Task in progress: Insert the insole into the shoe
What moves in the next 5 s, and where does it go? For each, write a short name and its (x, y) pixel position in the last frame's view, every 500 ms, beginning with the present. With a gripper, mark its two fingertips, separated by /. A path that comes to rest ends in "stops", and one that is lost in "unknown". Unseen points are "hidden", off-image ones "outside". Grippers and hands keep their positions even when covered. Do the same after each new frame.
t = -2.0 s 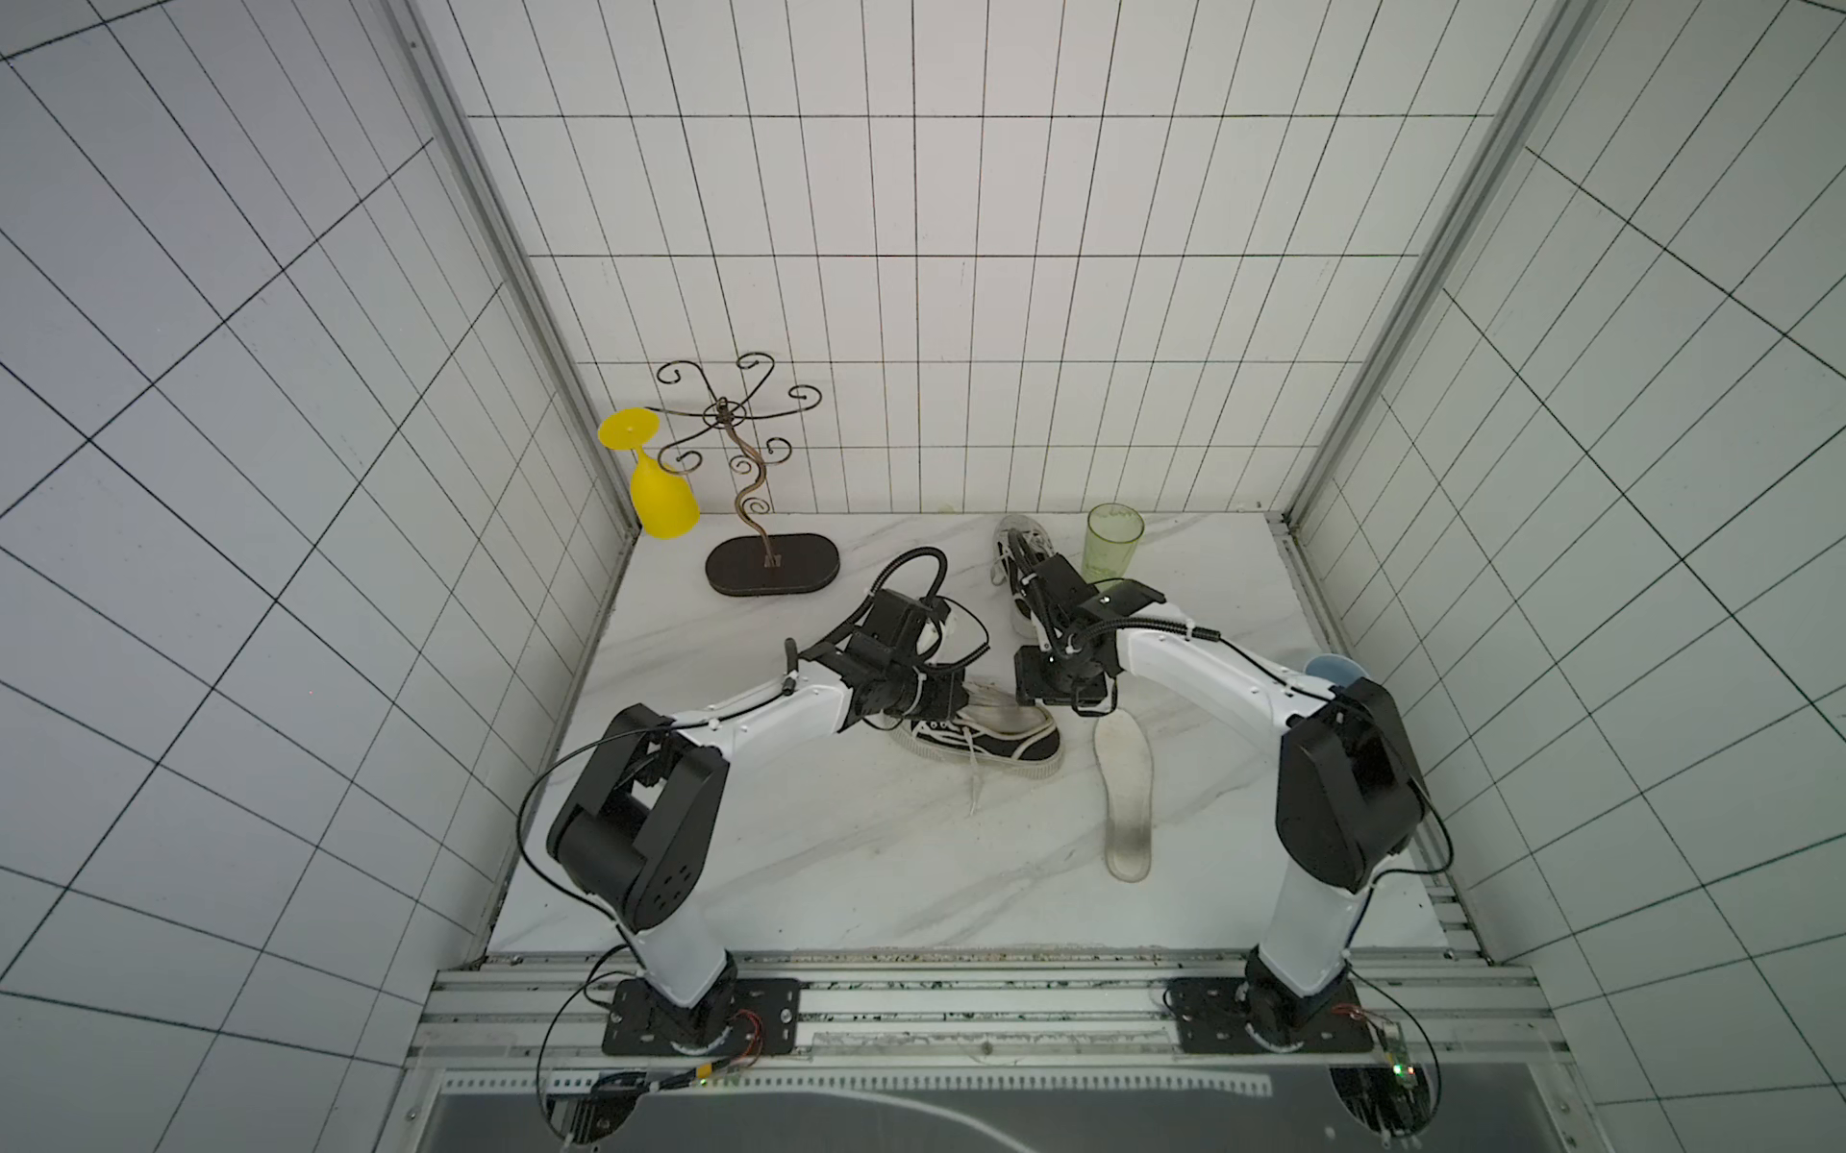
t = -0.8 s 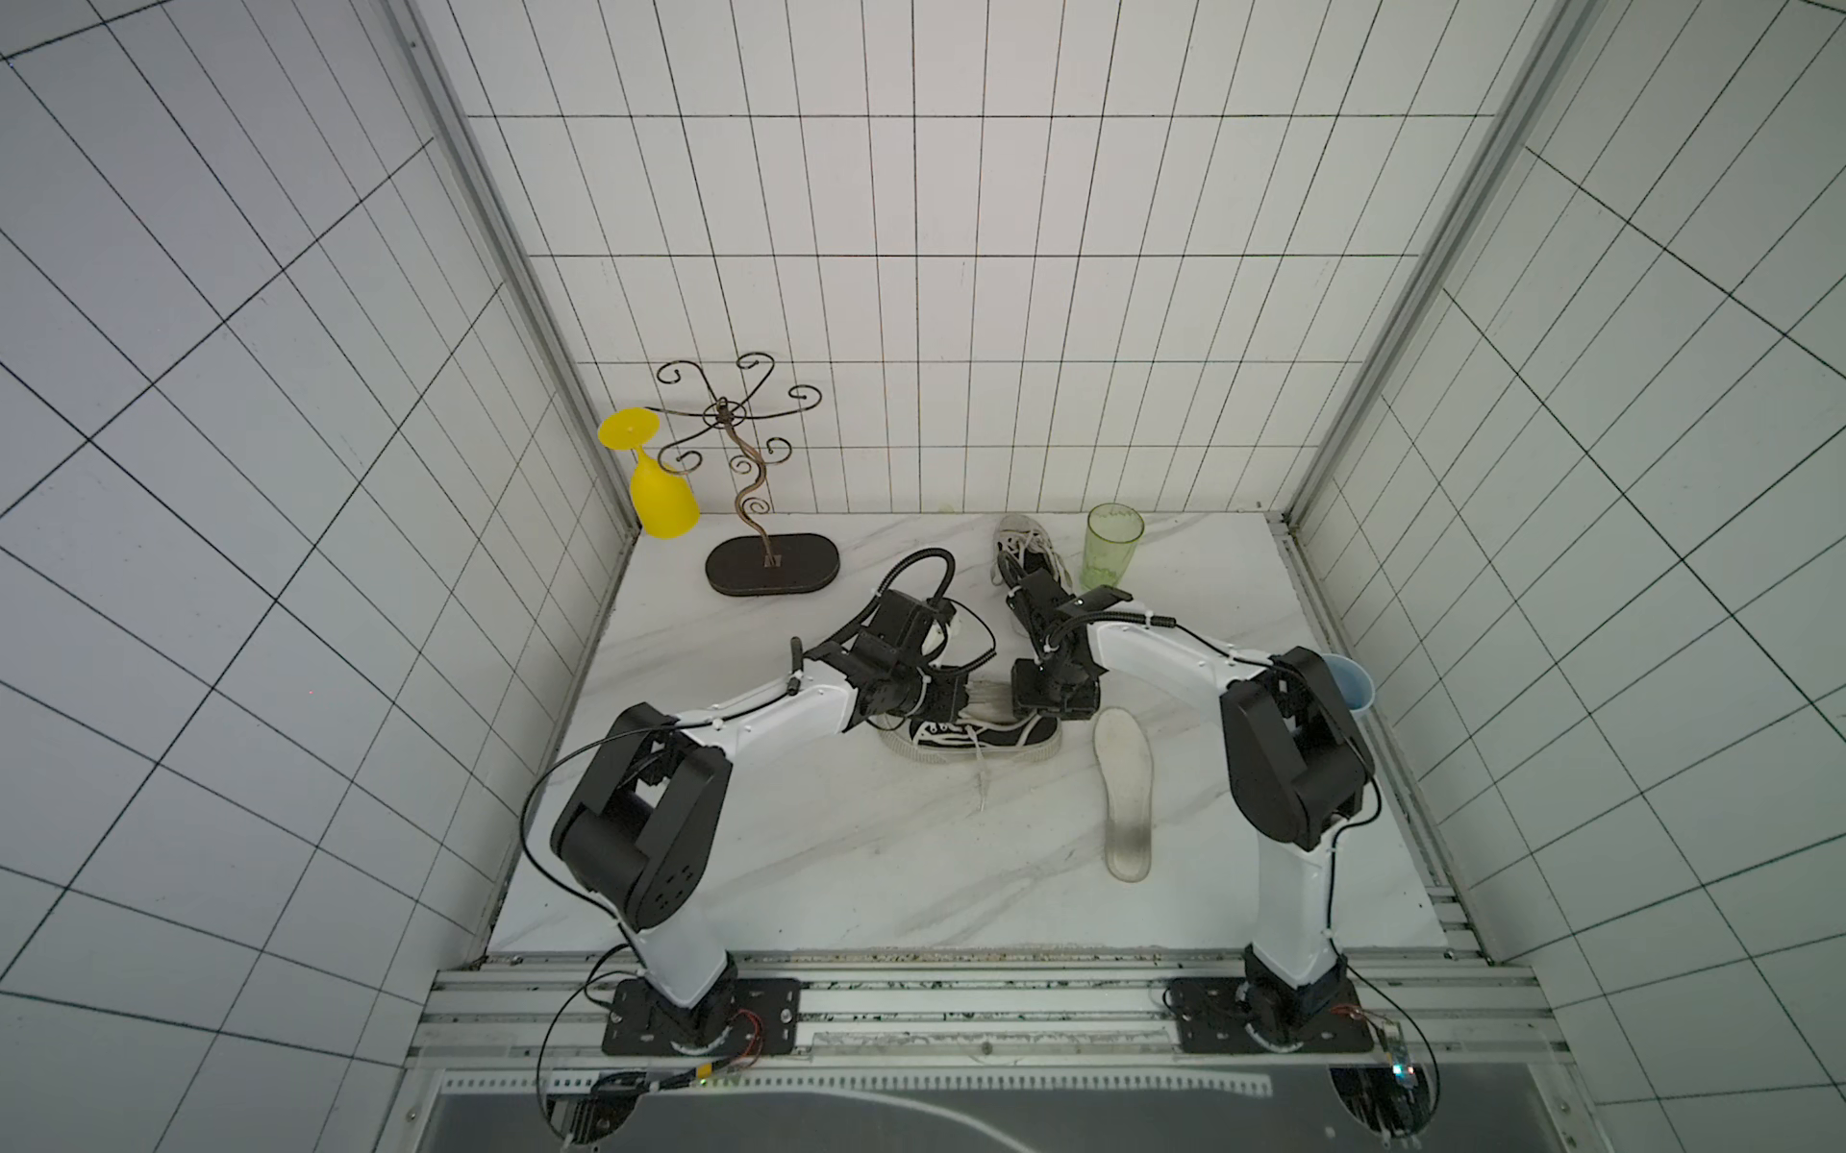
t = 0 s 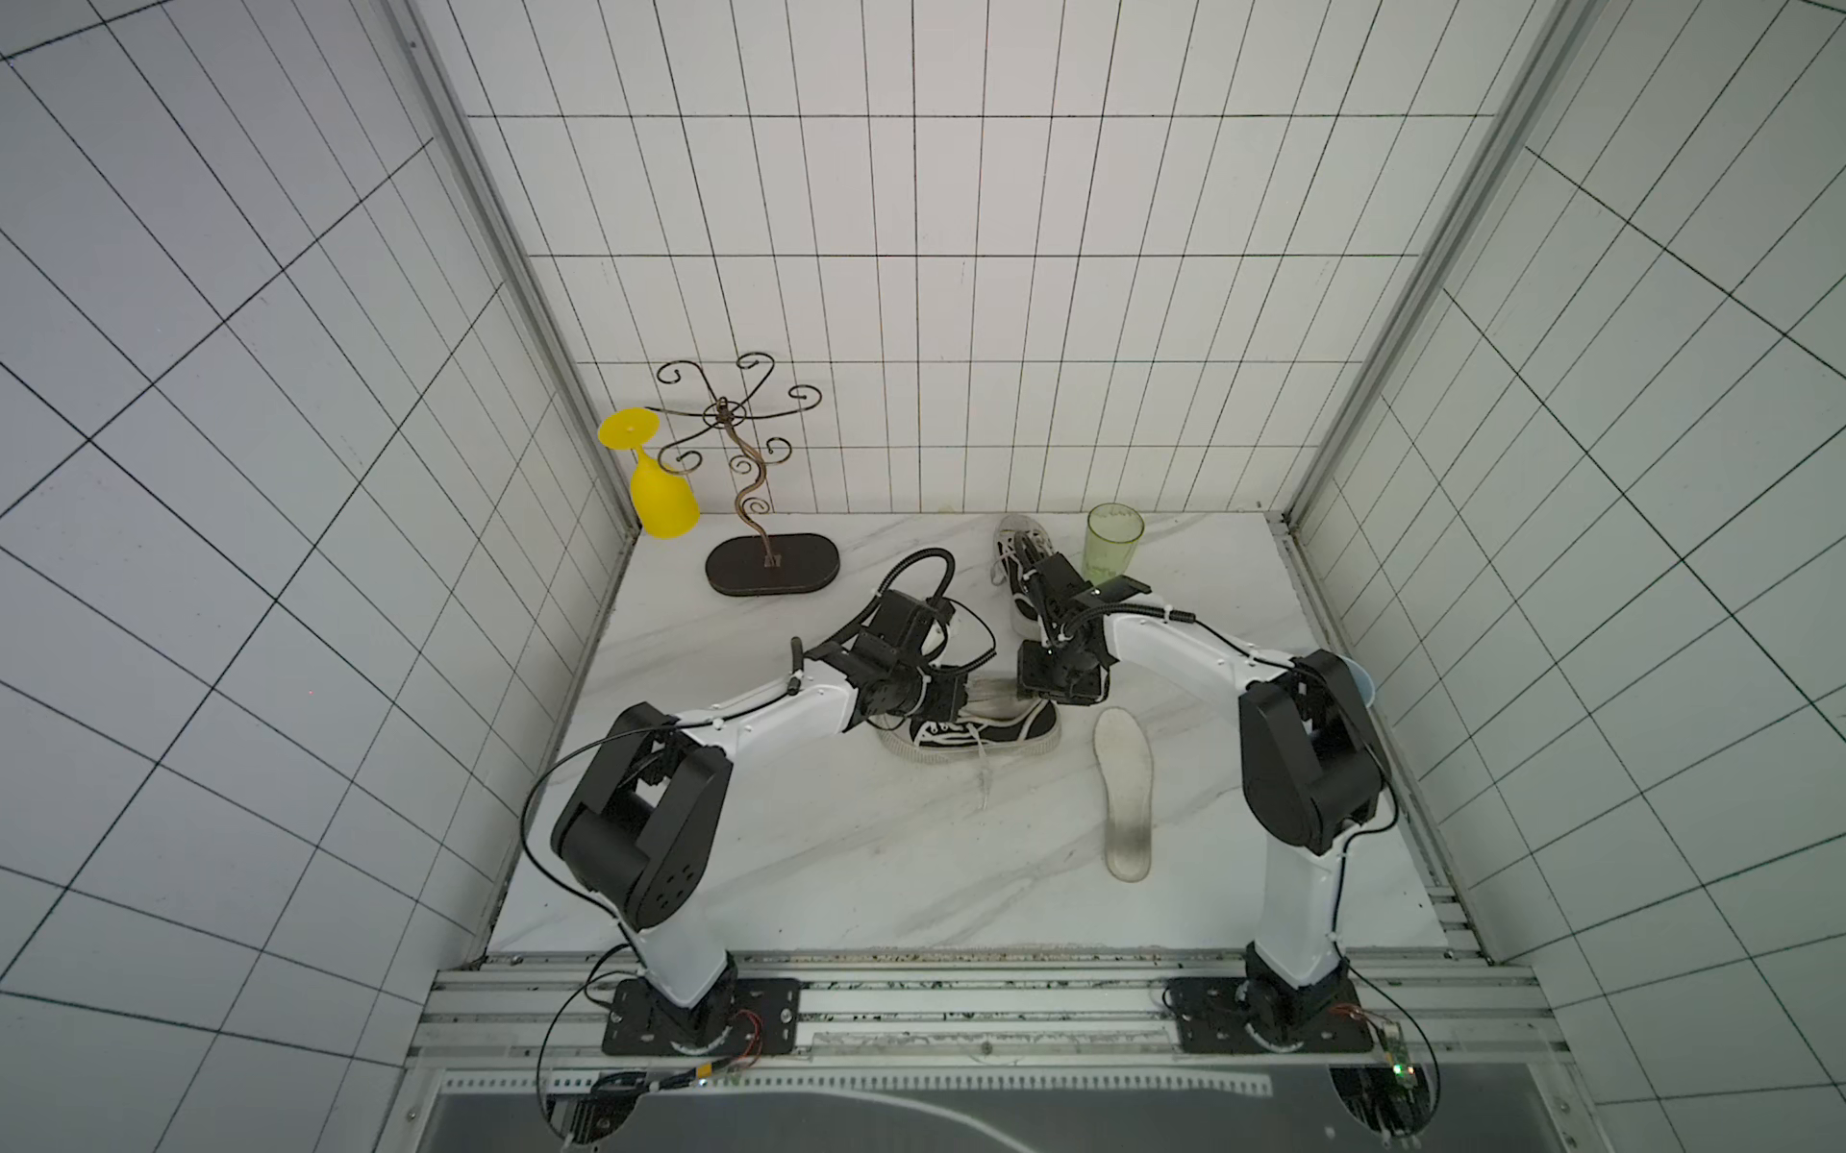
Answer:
black sneaker with white laces: (972, 718) (972, 715) (972, 715) (975, 712) (945, 693) (919, 667) (903, 638) (889, 616) (878, 602) stops
left gripper: (960, 712)/(966, 695) (960, 709)/(966, 692) (960, 706)/(966, 689) (960, 706)/(966, 689) (929, 691)/(942, 676) (906, 670)/(925, 659) (895, 645)/(915, 641) (882, 627)/(902, 625) (874, 618)/(898, 613) (968, 598)/(990, 586) (1027, 598)/(1045, 588)
right gripper: (1018, 698)/(1021, 686) (1023, 708)/(1026, 696) (1027, 700)/(1030, 689) (1024, 712)/(1027, 700) (1016, 678)/(1021, 667) (1022, 668)/(1028, 657) (1035, 679)/(1041, 667) (1038, 682)/(1044, 670) (1040, 683)/(1046, 672) (1064, 668)/(1070, 656) (1078, 670)/(1084, 658)

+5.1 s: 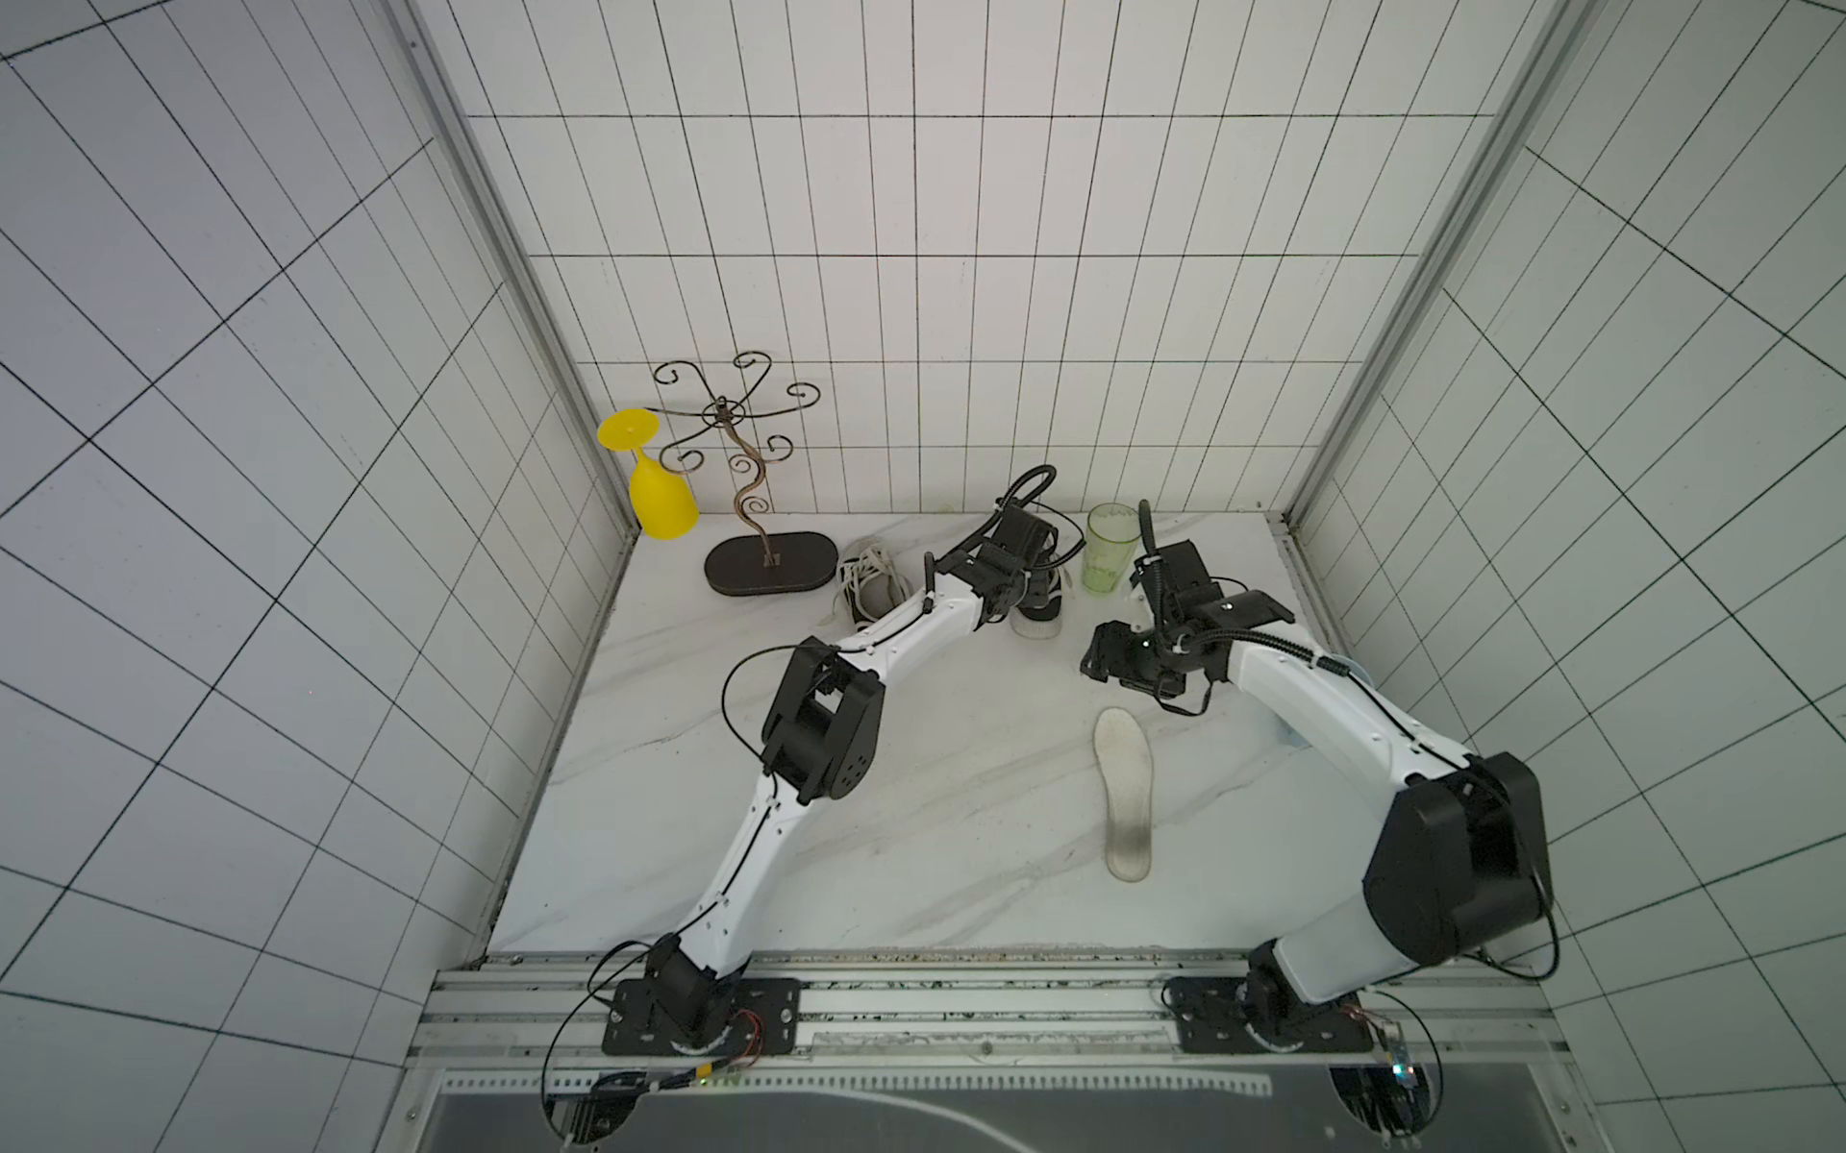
black sneaker with white laces: (1027, 574) (1018, 576) (995, 669) (1003, 698) (1010, 724) (1010, 724) (998, 732) (1009, 721) (1013, 712) stops
left gripper: (1030, 600)/(1047, 591) (1015, 602)/(1033, 594) (998, 689)/(1012, 675) (996, 701)/(1008, 685) (997, 713)/(1005, 696) (1007, 724)/(1018, 706) (960, 747)/(966, 718) (989, 730)/(999, 702) (1029, 716)/(1040, 689) (1024, 725)/(1039, 704) (1015, 735)/(1033, 721)
right gripper: (1079, 672)/(1085, 660) (1082, 675)/(1087, 663) (1079, 669)/(1085, 657) (1048, 689)/(1052, 674) (1021, 706)/(1024, 689) (1021, 706)/(1024, 689) (1035, 721)/(1038, 703) (1034, 706)/(1038, 689) (1033, 695)/(1038, 678) stops

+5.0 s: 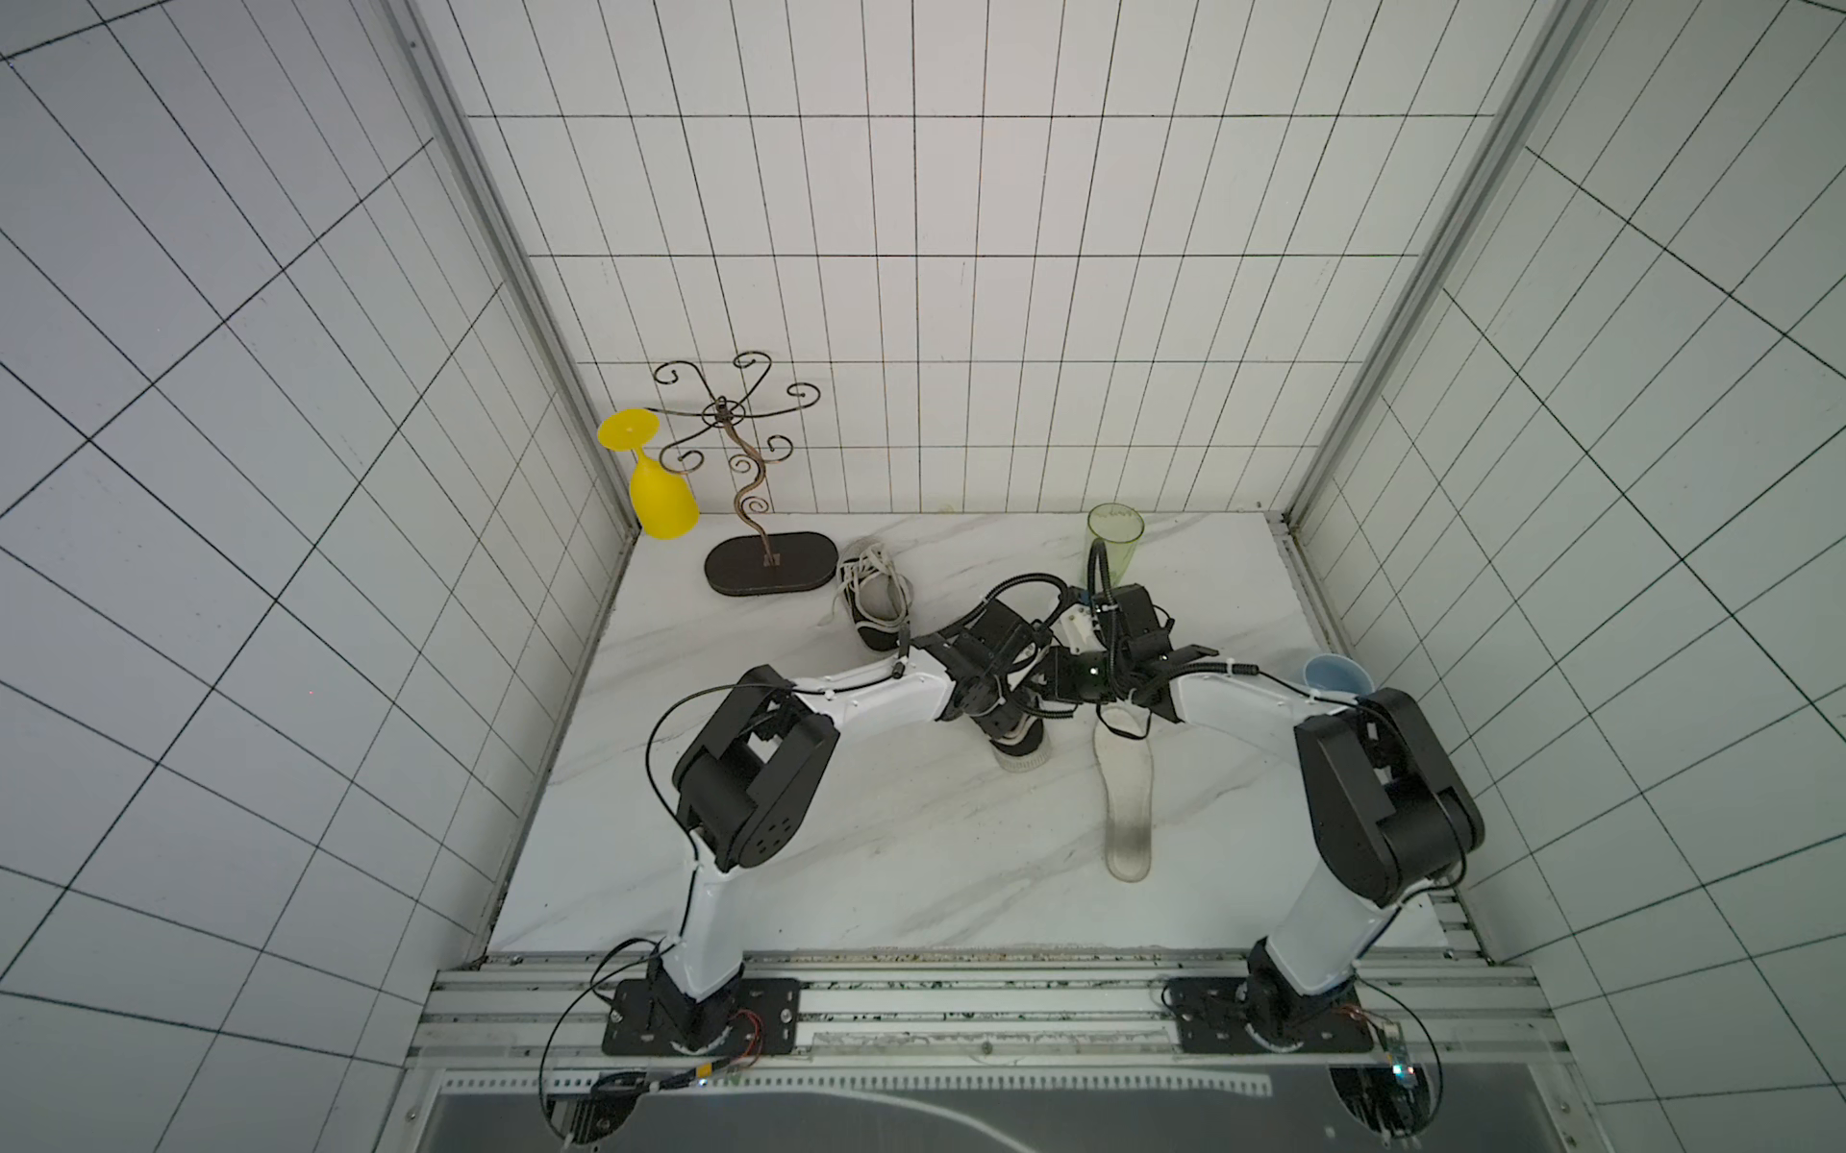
left gripper: (1015, 735)/(1033, 721) (1021, 722)/(1038, 704) (978, 698)/(989, 680) (978, 703)/(992, 686) (969, 703)/(984, 686) (943, 706)/(955, 692) (926, 724)/(937, 712) (934, 735)/(946, 718) (929, 710)/(941, 695) (933, 693)/(947, 679) (941, 682)/(955, 666)
right gripper: (1030, 692)/(1035, 675) (1027, 695)/(1033, 677) (1024, 695)/(1033, 680) (1015, 721)/(1021, 703) (1064, 724)/(1067, 706) (1061, 703)/(1064, 686) (1053, 709)/(1056, 692) (1047, 709)/(1050, 692) (1042, 708)/(1046, 691) (1054, 706)/(1060, 689) (1085, 728)/(1092, 708)

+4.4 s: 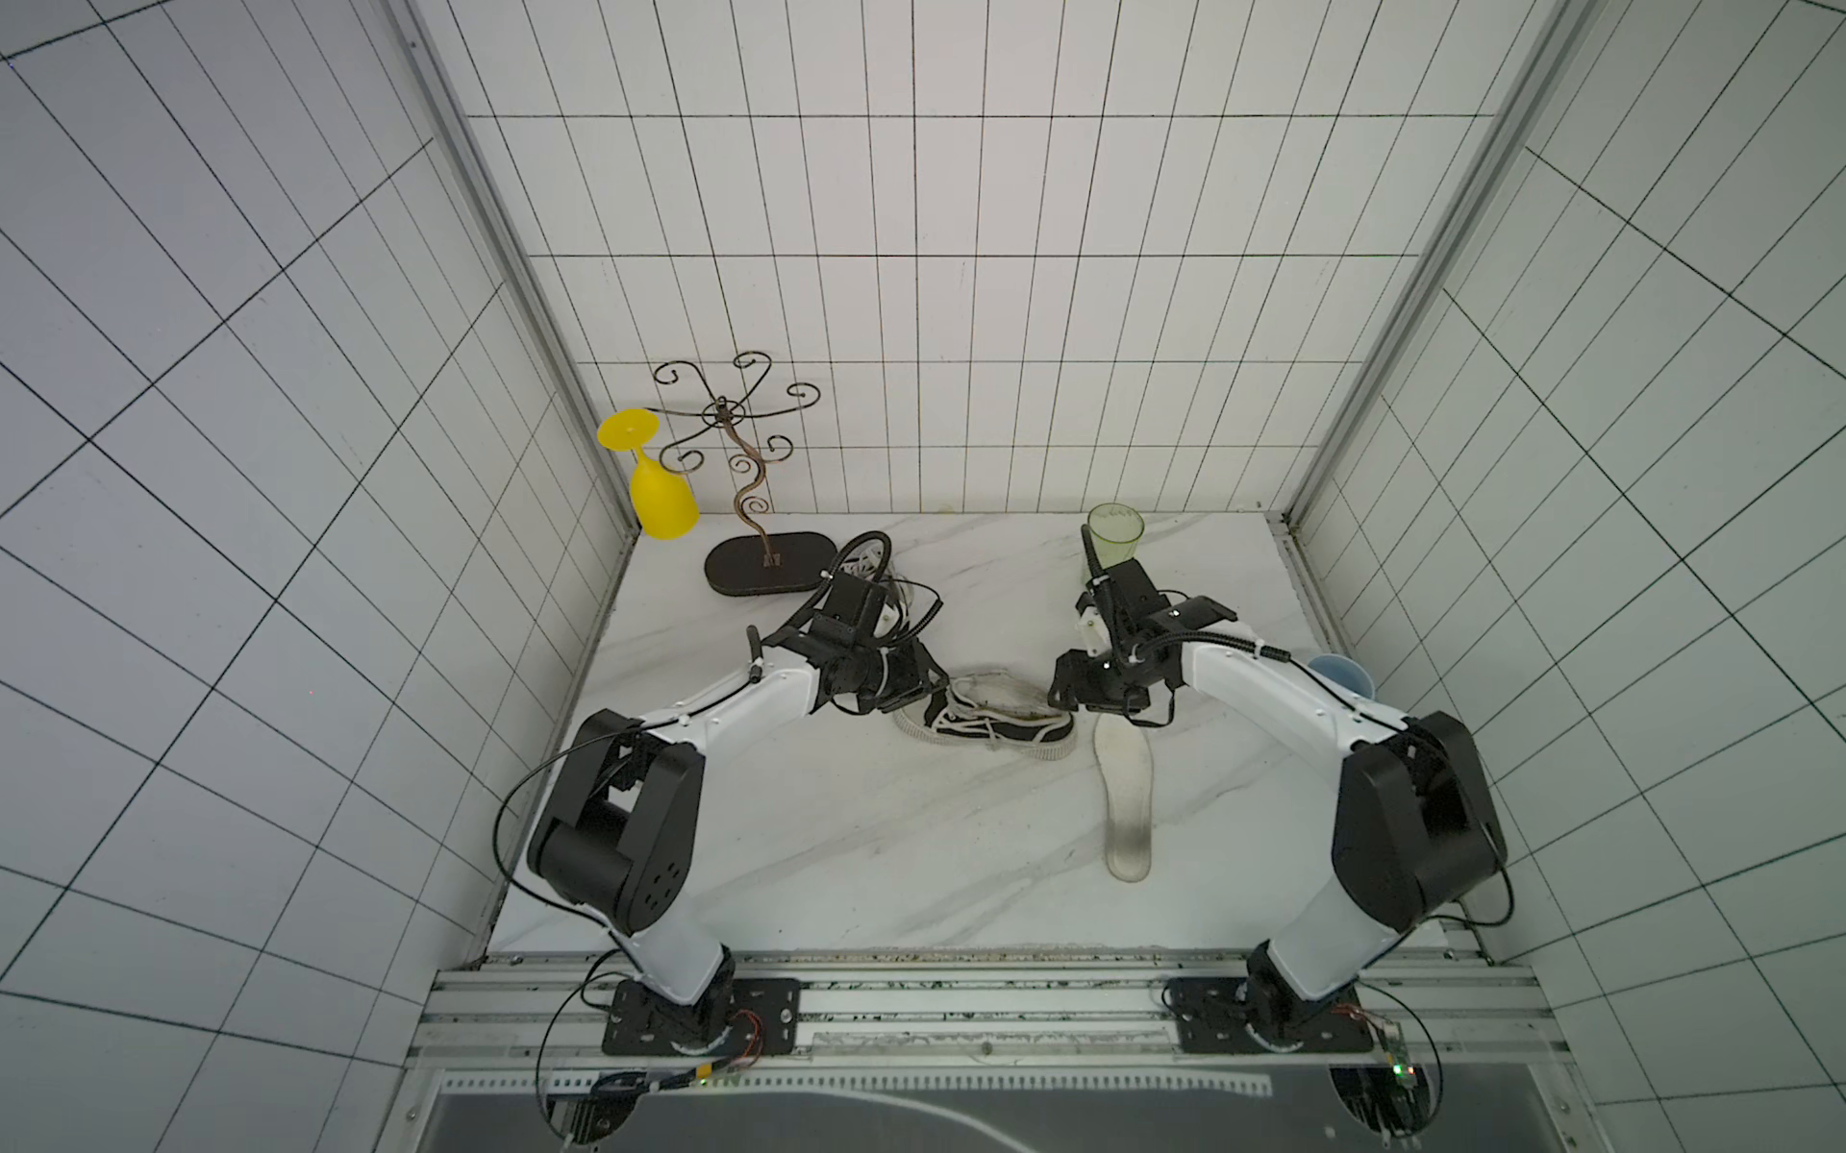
white insole: (1125, 790) (1124, 788) (1123, 785) (1116, 770) (1103, 739) (1085, 729) (1069, 724) (1060, 712) (1053, 706) stops
left gripper: (932, 695)/(946, 680) (940, 683)/(954, 668) (948, 672)/(962, 655) (975, 668)/(989, 652) (1025, 673)/(1037, 660) (1040, 681)/(1051, 669) (1032, 685)/(1043, 675) (1021, 679)/(1033, 670) stops
right gripper: (1050, 703)/(1056, 686) (1081, 725)/(1088, 705) (1111, 747)/(1119, 725) (1124, 746)/(1129, 723) (1116, 721)/(1113, 697) (1101, 714)/(1090, 691) (1082, 716)/(1068, 693) (1073, 747)/(1053, 715) (1066, 777)/(1043, 733) (1077, 763)/(1054, 725) (1069, 776)/(1046, 736)

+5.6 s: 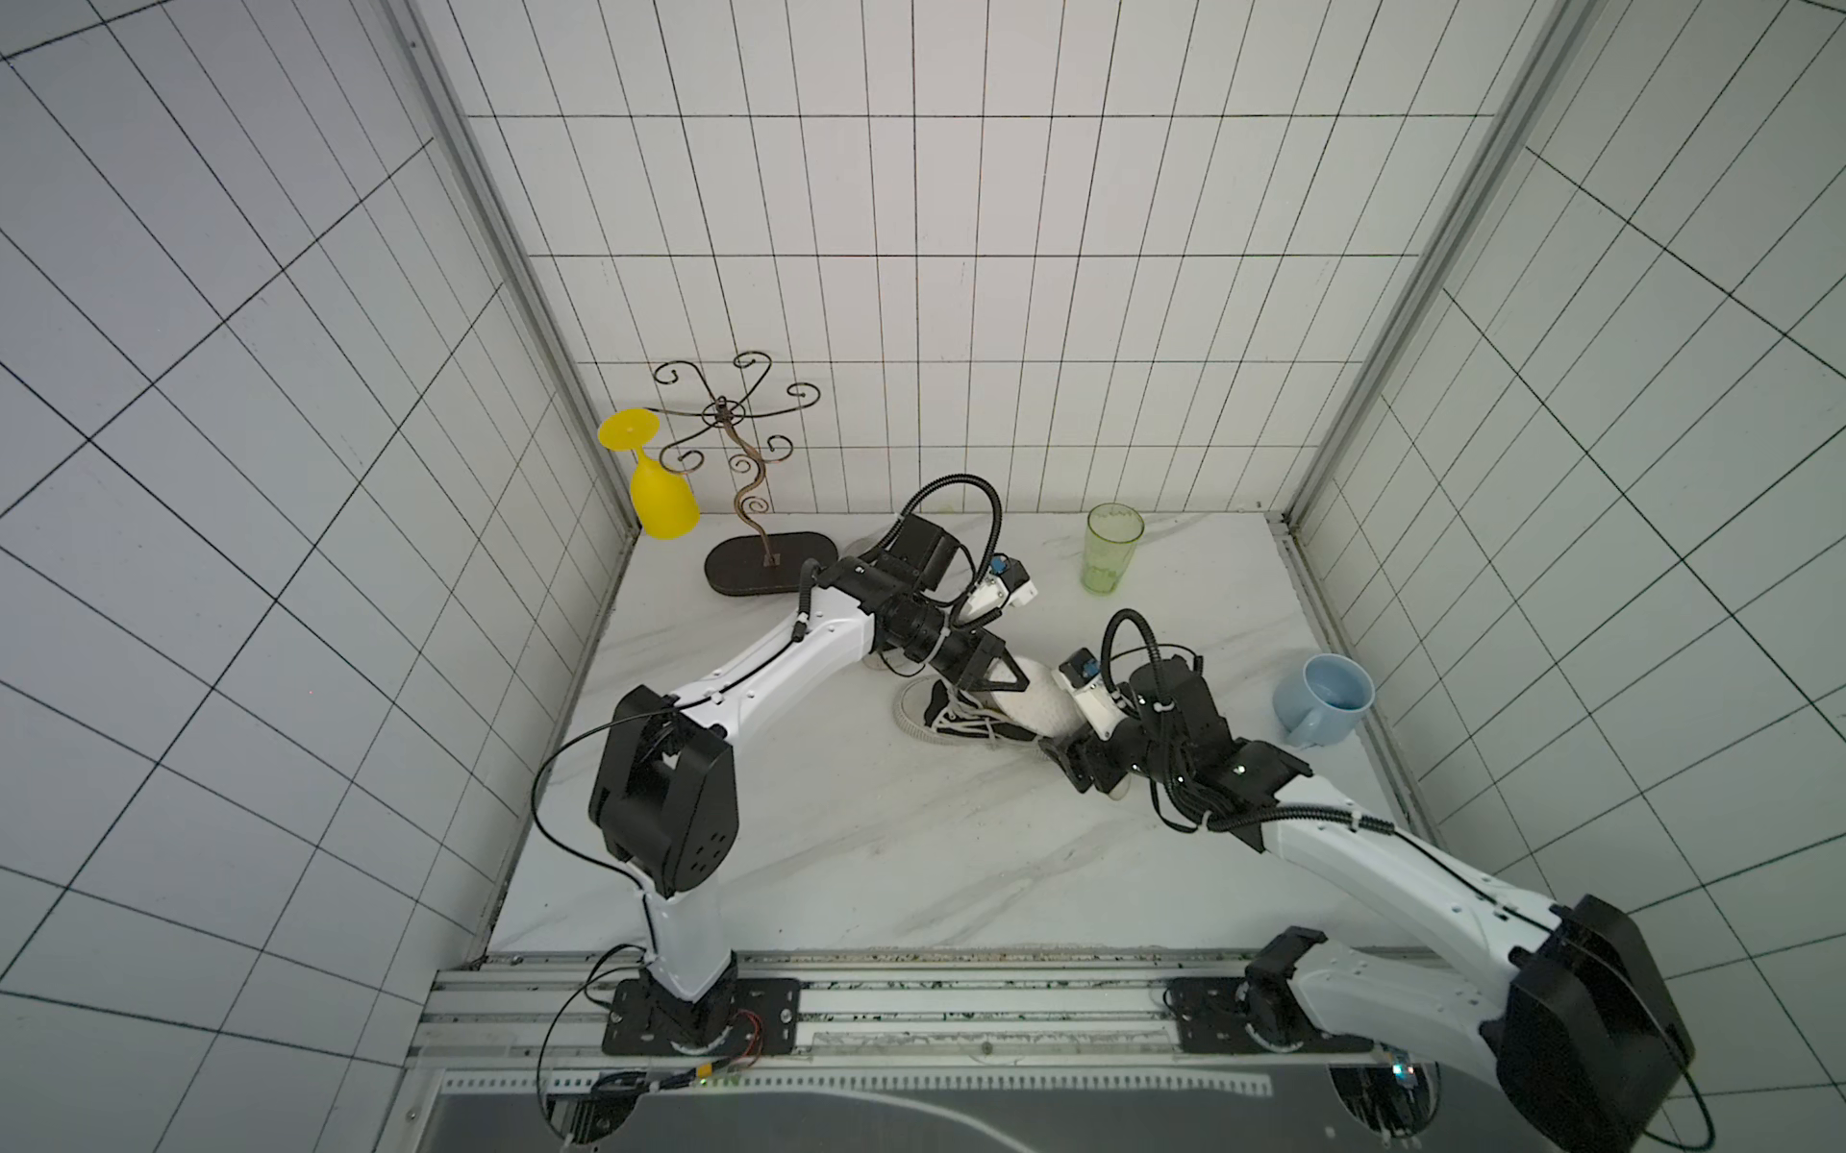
black sneaker with white laces: (984, 709) (984, 709) (984, 709) (984, 709) (984, 709) (984, 709) (984, 709) (984, 709) (985, 710) (1001, 719) (1018, 741)
white insole: (1056, 718) (1070, 724) (1061, 721) (1061, 718) (1061, 712) (1059, 707) (1063, 690) (1093, 711) (1093, 726) (1093, 759) (1091, 772)
left gripper: (1018, 692)/(1030, 683) (1021, 698)/(1030, 686) (1024, 689)/(1035, 680) (1024, 689)/(1035, 680) (1024, 684)/(1035, 672) (1021, 675)/(1033, 664) (971, 656)/(987, 630) (952, 709)/(972, 695) (958, 712)/(978, 697) (983, 712)/(1000, 695) (998, 712)/(1015, 695)
right gripper: (1079, 790)/(1044, 744) (1082, 793)/(1038, 747) (1079, 798)/(1033, 752) (1081, 788)/(1038, 742) (1082, 765)/(1055, 733) (1068, 737)/(1053, 716) (1062, 711)/(1053, 696) (1087, 725)/(1079, 711) (1087, 740)/(1079, 725) (1087, 771)/(1079, 756) (1085, 783)/(1076, 769)

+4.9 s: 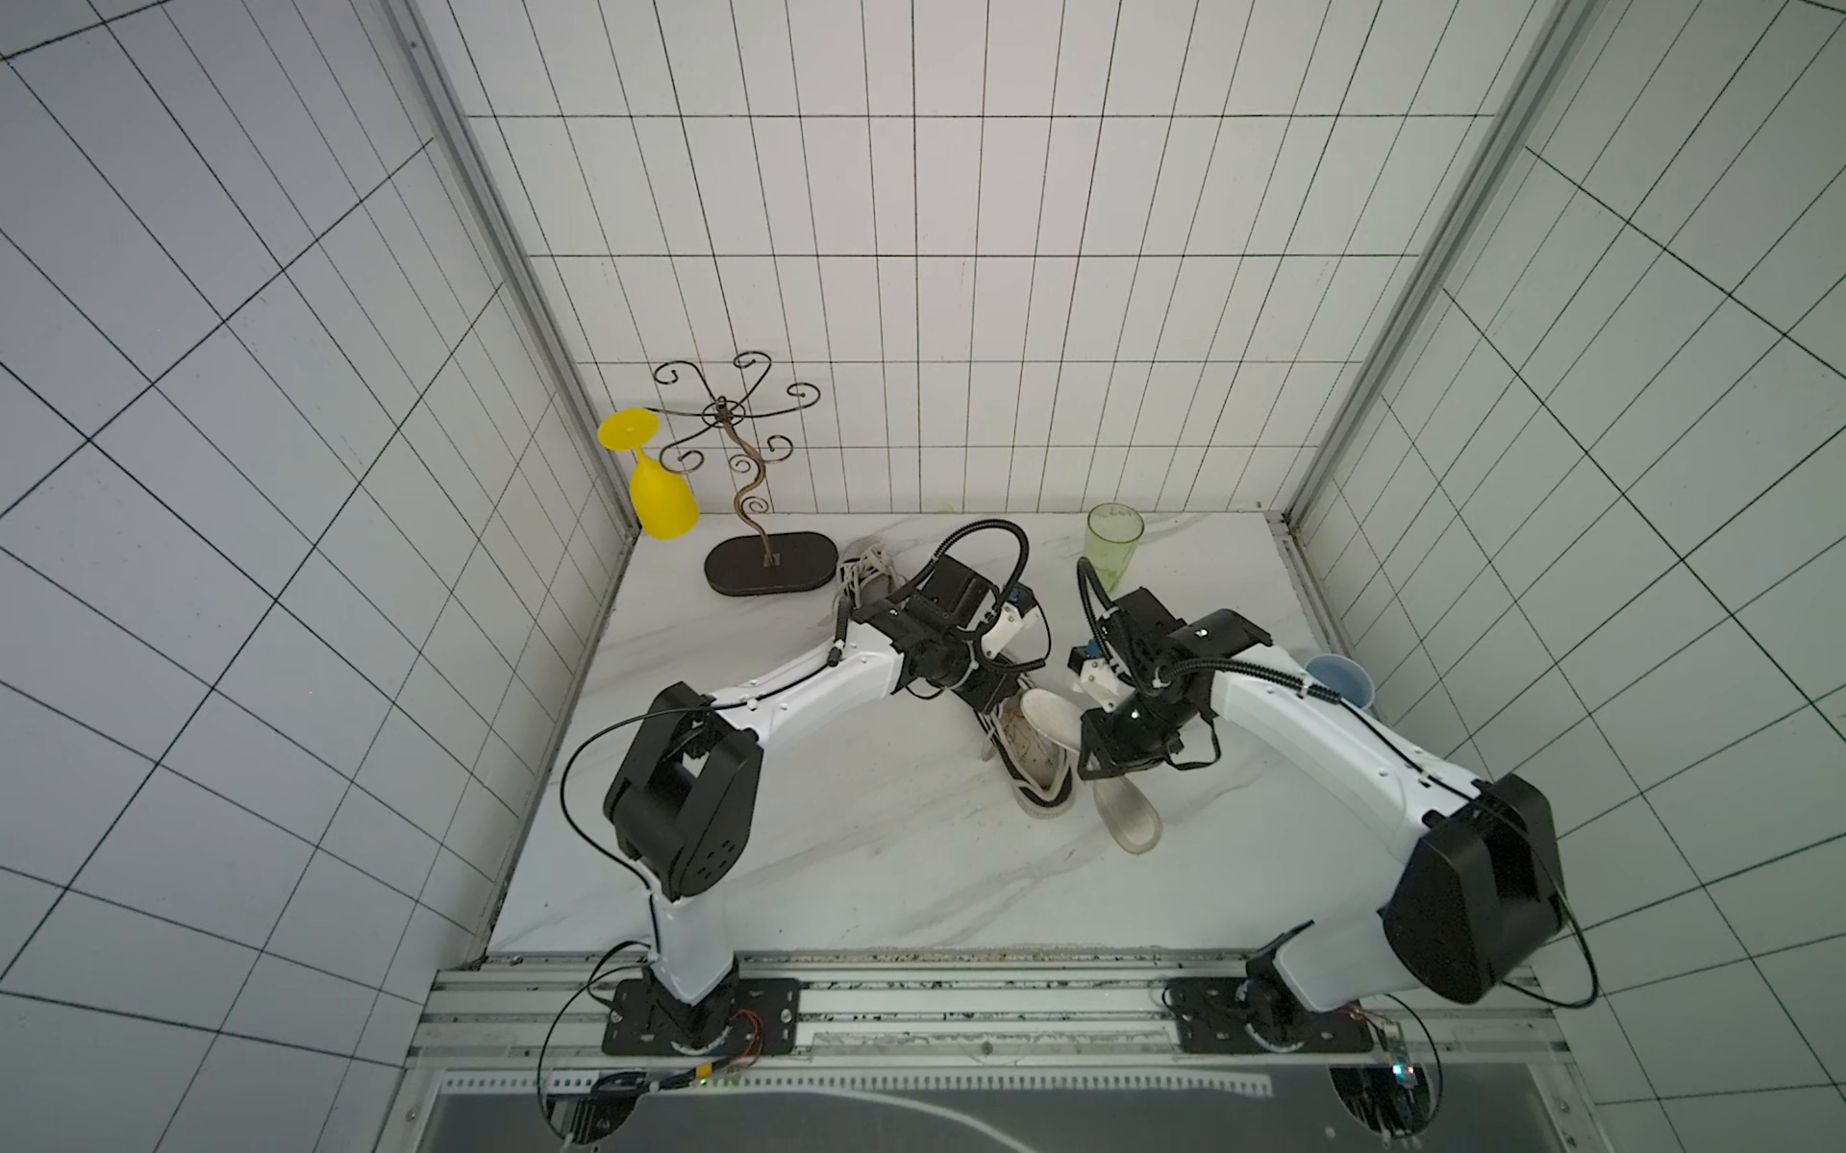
black sneaker with white laces: (1018, 741) (1018, 741) (1012, 741) (999, 739) (989, 733) (980, 730) stops
white insole: (1093, 767) (1080, 789) (1067, 781) (1048, 762) (1024, 737) (1011, 730) (1007, 734) (1004, 733) (1001, 732) (996, 730) (984, 722)
left gripper: (998, 712)/(1015, 695) (998, 712)/(1015, 695) (998, 715)/(1015, 698) (991, 721)/(1007, 704) (978, 719)/(993, 702) (968, 718)/(982, 700) stops
right gripper: (1087, 778)/(1079, 764) (1075, 797)/(1066, 783) (1064, 790)/(1056, 775) (1041, 770)/(1032, 756) (1013, 744)/(1006, 730) (997, 738)/(992, 724) (1000, 729)/(994, 717) (1059, 729)/(1053, 719) (1064, 743)/(1058, 734) (1050, 749)/(1044, 740) (1019, 726)/(1014, 718)

